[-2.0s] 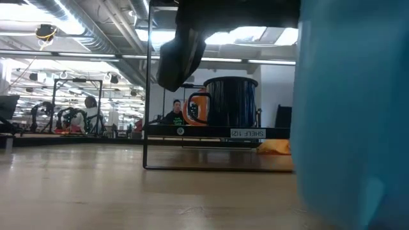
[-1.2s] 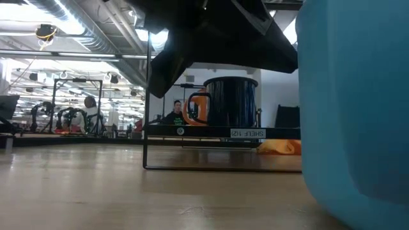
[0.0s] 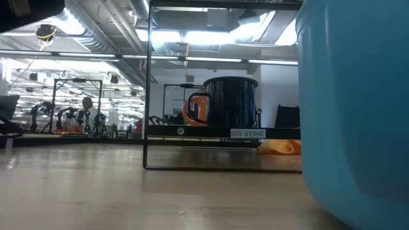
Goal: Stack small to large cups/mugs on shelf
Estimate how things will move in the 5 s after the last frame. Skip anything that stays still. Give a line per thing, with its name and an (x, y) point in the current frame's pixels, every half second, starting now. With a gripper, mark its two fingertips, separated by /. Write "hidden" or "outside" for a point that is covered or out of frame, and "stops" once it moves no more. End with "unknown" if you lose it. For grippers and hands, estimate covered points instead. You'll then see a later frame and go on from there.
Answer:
light blue mug: (399, 102) (399, 102) (399, 102) (406, 102) (408, 102) hidden hidden hidden (228, 34) (243, 37) (240, 63)
right gripper: outside outside outside outside outside outside outside outside outside (275, 15)/(280, 17) (273, 47)/(278, 48)

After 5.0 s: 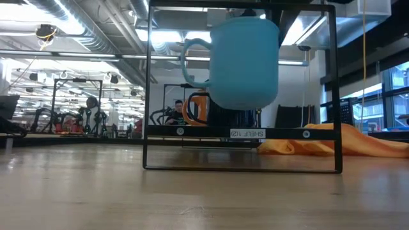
light blue mug: (240, 63) (240, 82) (239, 87) (233, 87) stops
left gripper: outside outside outside outside outside outside outside outside outside (145, 1)/(145, 0) (128, 2)/(128, 0)
right gripper: (273, 47)/(278, 48) (272, 64)/(277, 65) (268, 68)/(276, 70) outside outside outside outside outside outside outside outside

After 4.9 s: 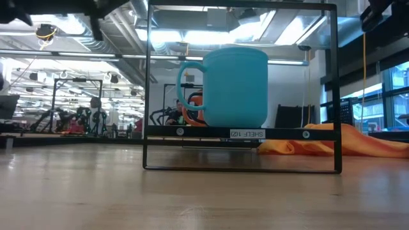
left gripper: (130, 1)/(130, 0) (119, 4)/(118, 1) (107, 3)/(107, 1) (101, 4)/(101, 2) (105, 10)/(104, 7) (106, 14)/(106, 11) (108, 18)/(107, 15) (109, 20)/(108, 17) (109, 22)/(108, 19) (110, 28)/(110, 25) (112, 42)/(111, 38)

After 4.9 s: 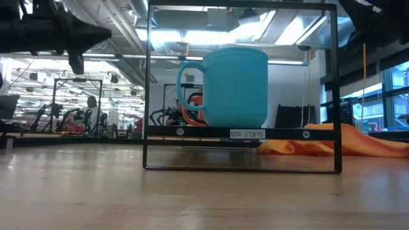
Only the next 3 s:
left gripper: (112, 35)/(111, 32) (112, 61)/(112, 57) stops
right gripper: (337, 1)/(338, 0) (320, 59)/(321, 56) (318, 66)/(319, 63) stops

